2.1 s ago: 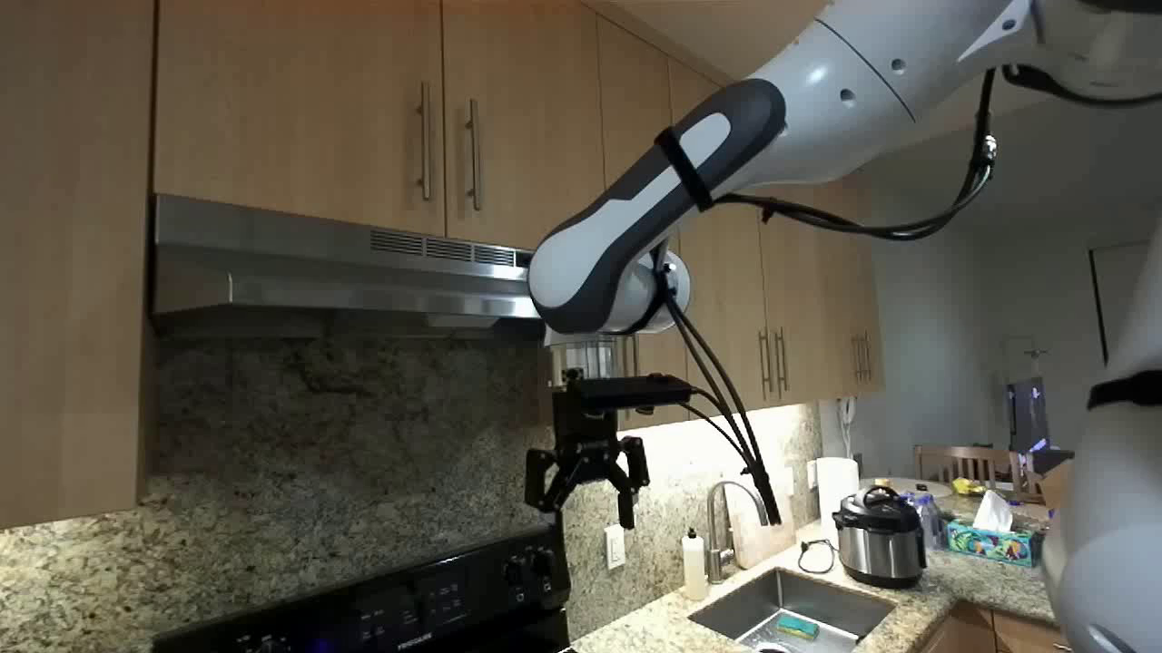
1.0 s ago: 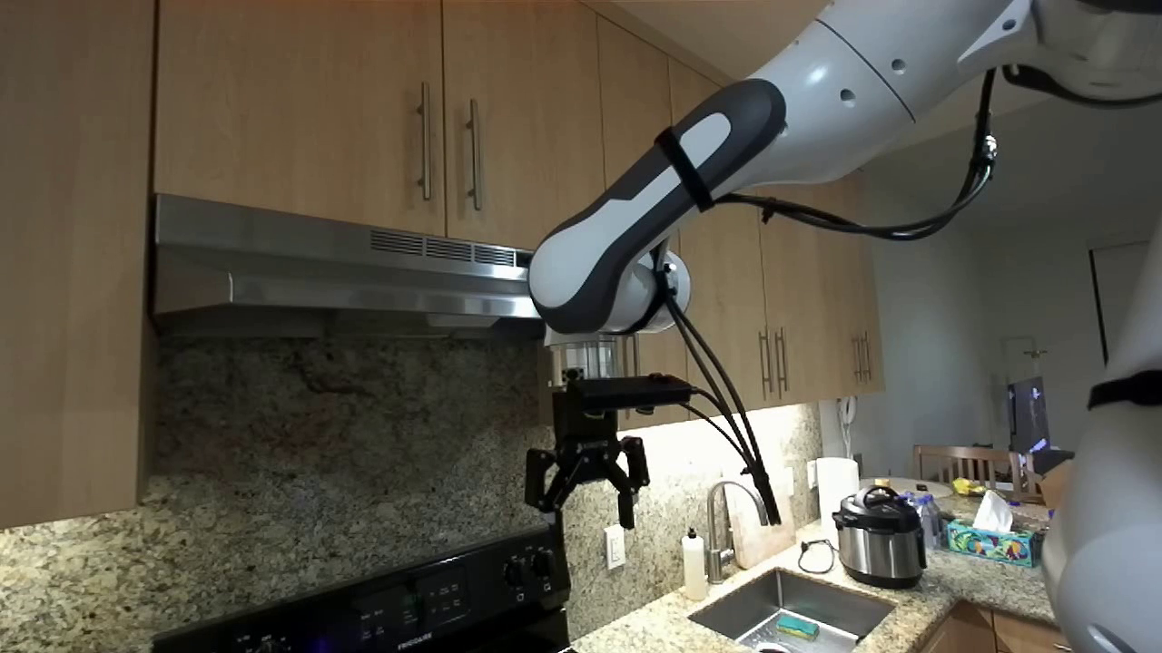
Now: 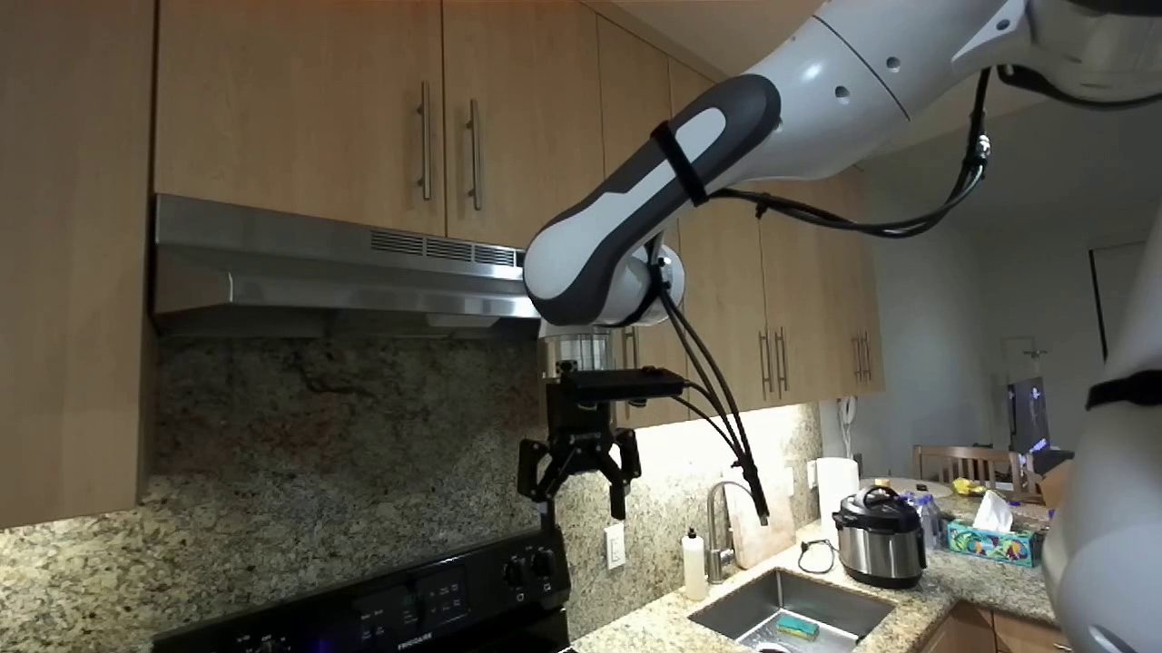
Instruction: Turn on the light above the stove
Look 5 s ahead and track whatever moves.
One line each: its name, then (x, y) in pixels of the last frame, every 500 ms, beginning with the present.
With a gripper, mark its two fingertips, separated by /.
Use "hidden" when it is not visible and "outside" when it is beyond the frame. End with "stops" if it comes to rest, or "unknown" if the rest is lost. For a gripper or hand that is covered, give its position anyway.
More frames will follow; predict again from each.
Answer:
gripper: (617, 518)/(552, 533) (587, 481)/(522, 491) (568, 442)/(502, 451) (573, 394)/(511, 405) (590, 329)/(534, 341) (594, 322)/(538, 333) (585, 305)/(530, 315) (575, 263)/(526, 272) (560, 250)/(519, 256) (552, 249)/(516, 250) (563, 255)/(527, 256)

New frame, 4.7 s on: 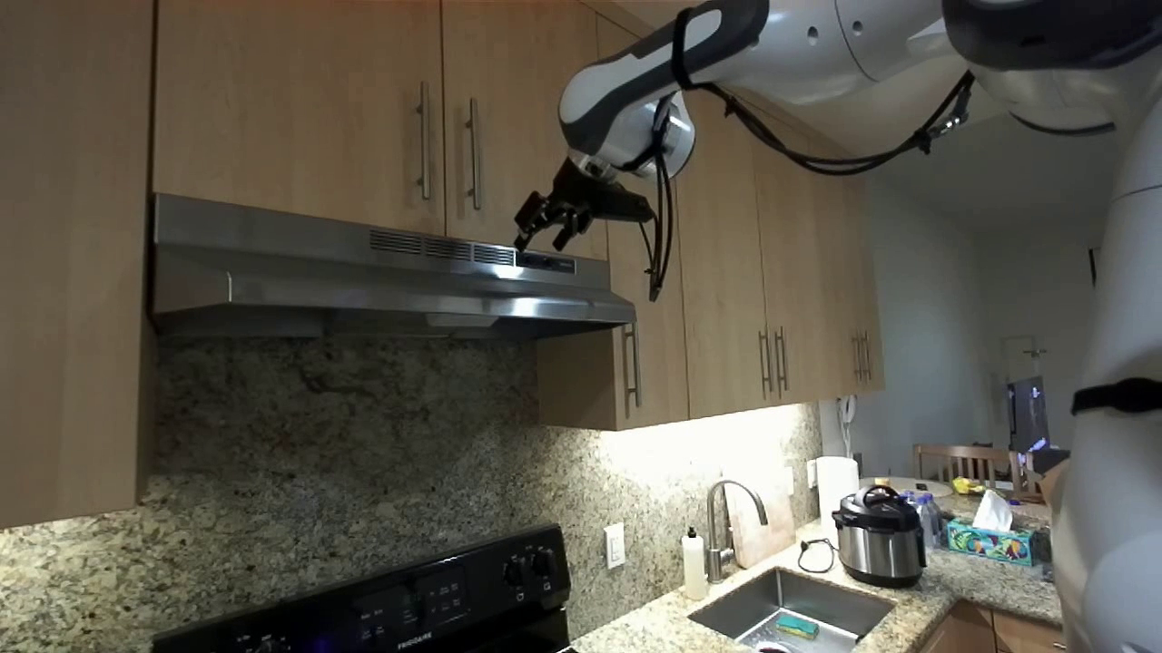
gripper: (556, 249)/(520, 249) (566, 262)/(531, 263) (566, 265)/(531, 267) (572, 265)/(537, 268) (572, 265)/(537, 263) (565, 267)/(530, 265) (550, 263)/(515, 258) (551, 263)/(517, 259) (553, 266)/(520, 263) (552, 266)/(519, 262) (538, 270)/(505, 265)

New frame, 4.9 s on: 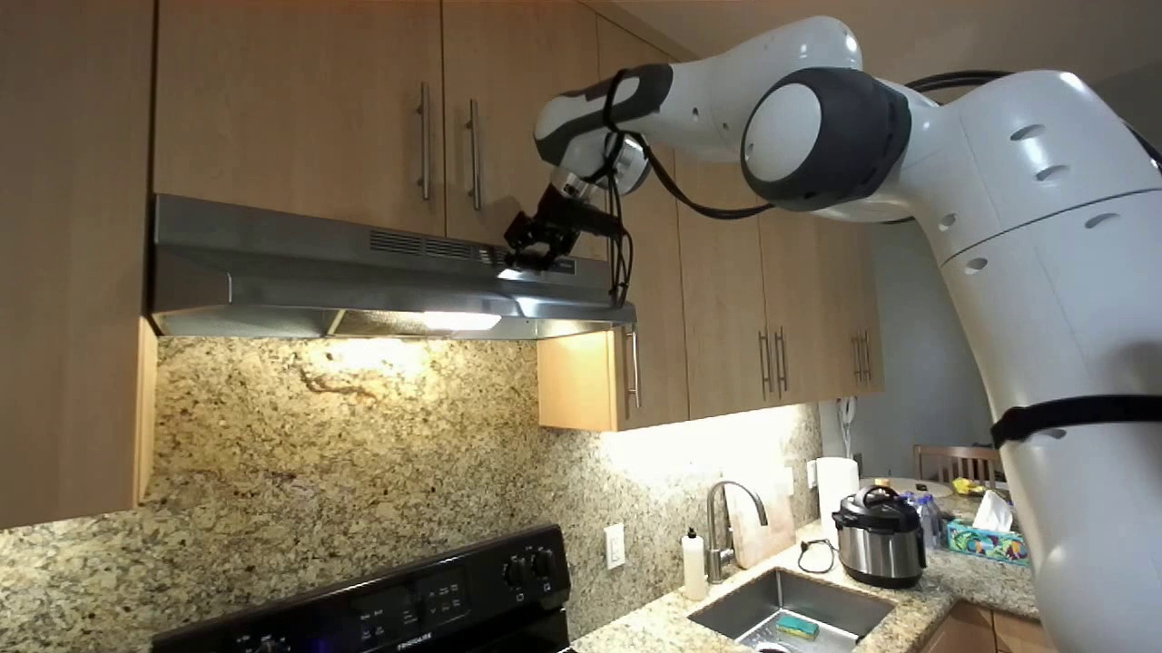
gripper: (543, 269)/(509, 264) (538, 271)/(505, 266) (544, 264)/(510, 261) (538, 244)/(503, 243) (534, 247)/(497, 247) (535, 250)/(494, 248) (536, 251)/(495, 249) (537, 242)/(496, 239) (549, 233)/(507, 228) (570, 247)/(527, 242) (607, 279)/(561, 273)

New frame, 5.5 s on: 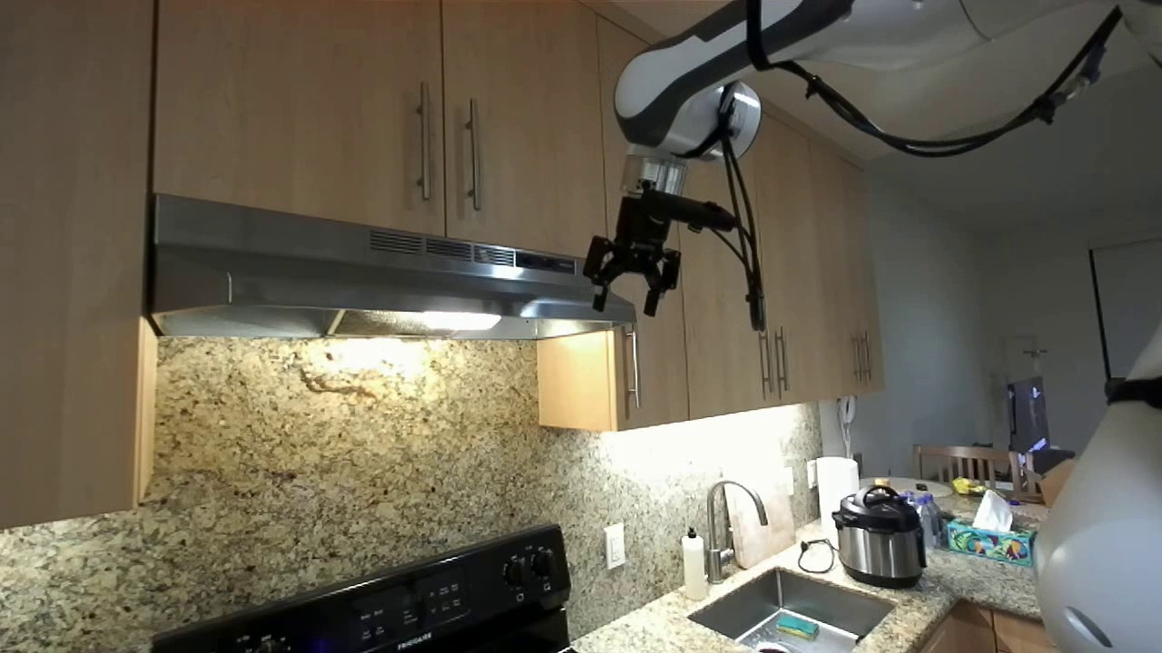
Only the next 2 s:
gripper: (648, 316)/(600, 312) (645, 370)/(602, 364) (654, 408)/(614, 403) stops

